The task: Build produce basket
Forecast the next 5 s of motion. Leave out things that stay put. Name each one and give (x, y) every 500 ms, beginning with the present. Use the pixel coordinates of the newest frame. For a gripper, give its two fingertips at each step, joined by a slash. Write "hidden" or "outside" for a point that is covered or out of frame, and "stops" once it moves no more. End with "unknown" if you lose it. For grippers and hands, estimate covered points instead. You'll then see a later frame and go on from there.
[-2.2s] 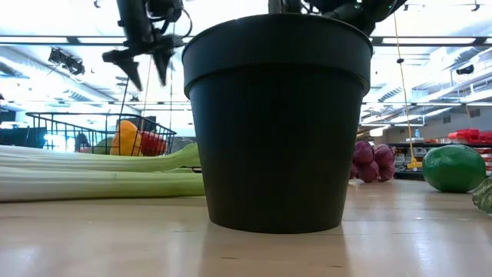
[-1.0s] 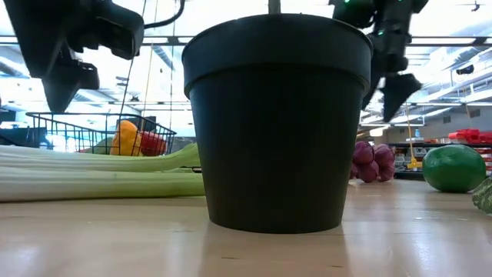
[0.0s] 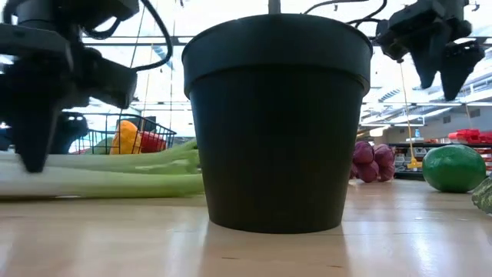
celery bunch: (96, 172) (94, 161) (93, 150) (106, 123) (124, 91) (141, 60) (131, 80) (112, 120) (98, 139) (94, 142) (94, 142)
robot's left gripper: (50, 182)/(35, 169) (28, 200)/(21, 195) (54, 168)/(56, 166) (83, 113)/(86, 111) (132, 76)/(138, 75) (129, 70)/(136, 71) (114, 86)/(121, 88) (95, 117)/(110, 120) (93, 110)/(114, 114) (146, 84)/(162, 80) (173, 72)/(187, 60)
robot's right gripper: (428, 83)/(454, 97) (452, 71)/(477, 88) (449, 71)/(472, 87) (440, 68)/(462, 86) (442, 62)/(460, 83) (434, 63)/(455, 83) (425, 69)/(449, 86) (435, 70)/(461, 86) (435, 72)/(462, 87) (430, 81)/(461, 94) (460, 132)/outside

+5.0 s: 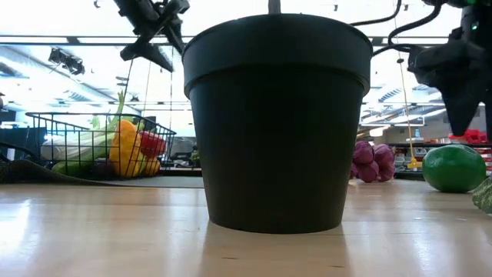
round green lime: (454, 168) (454, 168) (434, 168) (419, 168) (409, 167) (405, 167) stops
robot's left gripper: (173, 72)/(187, 60) (194, 49)/(208, 30) (206, 32)/(218, 10) (210, 33)/(222, 12) (211, 33)/(222, 15) (226, 4)/outside (222, 20)/outside (214, 34)/(218, 12) (195, 54)/(200, 34) (193, 53)/(198, 31) (188, 58)/(195, 37)
robot's right gripper: (460, 132)/outside (442, 162)/(487, 168) (432, 171)/(469, 174) (406, 162)/(442, 170) (347, 90)/(376, 112) (303, 20)/(327, 55) (275, 4)/(289, 39) (260, 17)/(273, 51) (333, 101)/(368, 116) (384, 114)/(417, 120) (393, 142)/(421, 147)

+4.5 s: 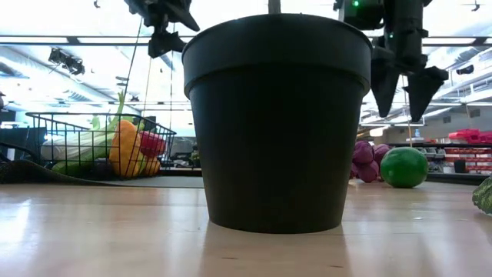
round green lime: (404, 167) (403, 167) (402, 168) (397, 168) (383, 157) (338, 104) (263, 15) (261, 4) (261, 2) (259, 3) (257, 3)
robot's left gripper: (193, 53)/(198, 31) (188, 58)/(195, 37) (186, 59)/(193, 37) (186, 59)/(193, 37) (188, 57)/(195, 36) (202, 48)/(207, 27) (224, 13)/(227, 1) outside outside stops
robot's right gripper: (384, 114)/(417, 120) (393, 142)/(421, 147) (390, 158)/(421, 162) (377, 160)/(409, 164) (376, 151)/(407, 160) (316, 86)/(343, 107) (266, 4)/(277, 38) outside/(271, 20) outside/(268, 12) stops

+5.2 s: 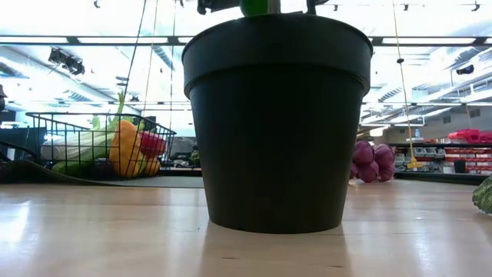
round green lime: (256, 4) (221, 15) (150, 68) (110, 105) (93, 145) stops
robot's left gripper: (245, 2)/outside (215, 16)/(223, 7) (146, 59)/(157, 58) (116, 74)/(132, 73) (117, 74)/(138, 72) (157, 63)/(178, 43) (180, 68)/(195, 40) (187, 69)/(202, 37) (191, 67)/(208, 34) (191, 61)/(215, 26) (195, 42)/(222, 0)
robot's right gripper: outside/(269, 15) outside/(271, 22) outside/(273, 28) outside/(275, 32) (270, 11)/(284, 46) (289, 48)/(310, 75) (335, 92)/(362, 102) (369, 103)/(403, 120) (483, 95)/(482, 123) outside outside

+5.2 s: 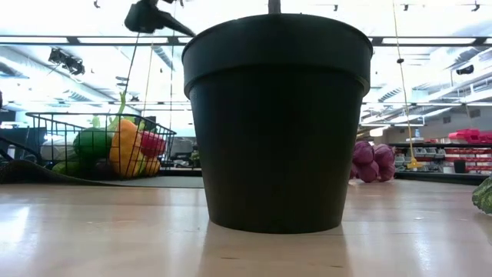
robot's left gripper: (193, 35)/outside (178, 18)/outside (189, 29)/outside (197, 31)/outside (218, 16)/outside (234, 11)/outside (224, 25)/outside (218, 30)/outside (215, 35)/(225, 3) (243, 26)/outside (282, 29)/outside
robot's right gripper: outside outside outside outside outside outside (425, 134)/(426, 138) (351, 108)/(353, 112) (312, 80)/(314, 85) (298, 56)/(299, 61) (296, 42)/(296, 47)

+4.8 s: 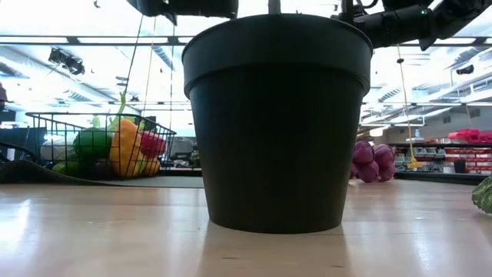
small pinkish-red vegetable: hidden hidden (297, 19) (291, 23) hidden hidden (172, 66) (146, 83) (148, 119) (150, 141) (150, 141)
robot's left gripper: (273, 22)/outside (282, 36)/outside (288, 36)/outside (290, 40)/(300, 10) (287, 31)/(290, 23) (238, 57)/(242, 50) (177, 70)/(183, 65) (145, 84)/(152, 81) (121, 89)/(135, 88) (160, 78)/(179, 65) (189, 66)/(205, 49)
robot's right gripper: (296, 43)/(297, 48) (295, 39)/(296, 44) (289, 28)/(290, 33) (282, 34)/(283, 39) (282, 30)/(283, 49) (285, 36)/(287, 64) (285, 37)/(288, 65) (286, 43)/(290, 71) (287, 45)/(291, 73) (366, 97)/(379, 125) (467, 70)/outside

